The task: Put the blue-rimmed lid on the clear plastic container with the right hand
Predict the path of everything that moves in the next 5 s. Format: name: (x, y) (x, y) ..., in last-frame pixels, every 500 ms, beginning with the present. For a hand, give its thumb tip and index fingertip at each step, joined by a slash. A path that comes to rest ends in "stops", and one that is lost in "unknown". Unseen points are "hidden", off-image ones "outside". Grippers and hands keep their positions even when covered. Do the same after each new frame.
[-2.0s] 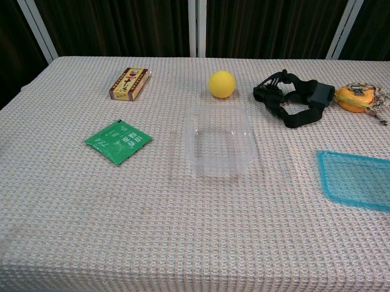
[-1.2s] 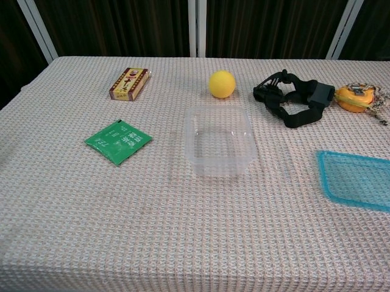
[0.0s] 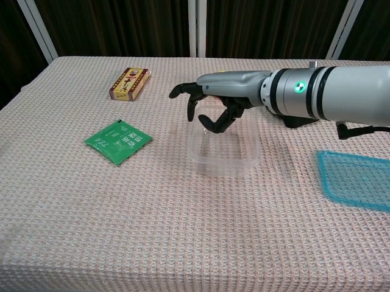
clear plastic container: (224, 141) (262, 147) (264, 147) (257, 141) (250, 139) stops
blue-rimmed lid: (362, 181) (362, 181) (362, 181) (362, 181) (362, 181) (362, 181) (361, 178) (357, 168) (353, 165) (355, 165) (346, 153)
right robot hand: (199, 116)/(170, 96) (262, 126)/(231, 97) (303, 167)/(253, 102) (249, 167)/(206, 100) (254, 163)/(214, 89) (365, 204)/(323, 122) (381, 208)/(343, 134) (381, 191)/(347, 122) (366, 192)/(327, 128) (362, 193)/(324, 128) (350, 180)/(317, 123)

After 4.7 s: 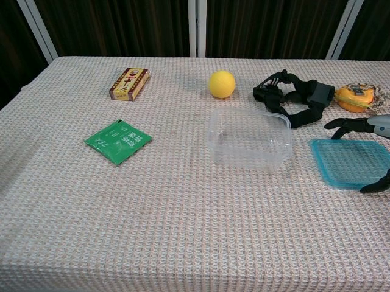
clear plastic container: (249, 139) (248, 139) (236, 136) (224, 135) stops
blue-rimmed lid: (355, 164) (339, 144) (309, 125) (306, 98) (260, 107) (218, 118) (221, 123) (225, 125) (224, 128) (223, 131) (224, 132)
right robot hand: (361, 191)/(325, 127) (341, 170)/(311, 120) (308, 149)/(283, 111) (303, 124)/(282, 86) (257, 133)/(237, 94) (214, 144)/(194, 105) (219, 148)/(198, 110) (225, 151)/(203, 113) (223, 154)/(201, 115) (222, 157)/(198, 110) (228, 157)/(195, 94)

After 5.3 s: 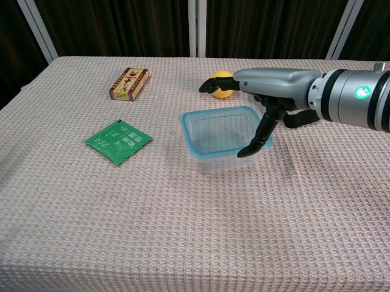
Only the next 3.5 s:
right robot hand: (238, 156)/(200, 91) (242, 190)/(186, 116) (236, 198)/(179, 126) (236, 190)/(183, 117) (225, 156)/(183, 91) (218, 163)/(177, 99) (235, 157)/(195, 89) (297, 122)/(258, 43)

